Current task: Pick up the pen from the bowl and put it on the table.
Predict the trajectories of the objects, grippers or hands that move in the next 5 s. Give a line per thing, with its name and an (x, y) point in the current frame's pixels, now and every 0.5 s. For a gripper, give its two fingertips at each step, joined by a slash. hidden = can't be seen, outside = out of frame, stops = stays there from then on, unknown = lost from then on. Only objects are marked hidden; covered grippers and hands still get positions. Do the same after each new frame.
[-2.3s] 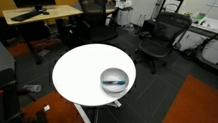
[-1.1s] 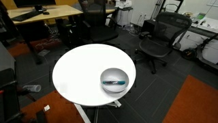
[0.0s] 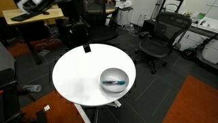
teal marker pen: (114, 82) (114, 82) (114, 82) (114, 82) (114, 82) (114, 83) (114, 83) (114, 83) (114, 82) (116, 76) (115, 67)
gripper: (89, 51)/(86, 41) (103, 65)/(100, 54) (110, 72)/(107, 61) (114, 78)/(111, 67) (118, 83)/(116, 71) (118, 85)/(116, 74) (119, 88)/(116, 77) (118, 87)/(116, 81) (117, 85)/(116, 83) (119, 79)/(119, 77) (121, 69)/(120, 67)

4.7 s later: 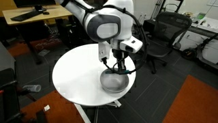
teal marker pen: (118, 72) (113, 62) (97, 54) (83, 50) (74, 52) (73, 55) (70, 52) (72, 47) (76, 44) (77, 44) (78, 46)
gripper: (121, 74)/(120, 72) (117, 64)/(117, 62) (101, 55)/(101, 53) (88, 50)/(87, 49) (79, 51)/(76, 50) (77, 54)/(75, 53) (73, 51)/(71, 50) (74, 46)/(72, 45) (79, 44)/(77, 43) stops

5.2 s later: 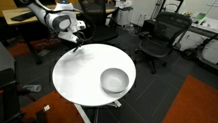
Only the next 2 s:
teal marker pen: (78, 47) (80, 50) stops
gripper: (80, 46)/(79, 46) (84, 49)/(82, 48) (88, 49)/(81, 47) (89, 49)/(81, 46) (89, 46)/(80, 42)

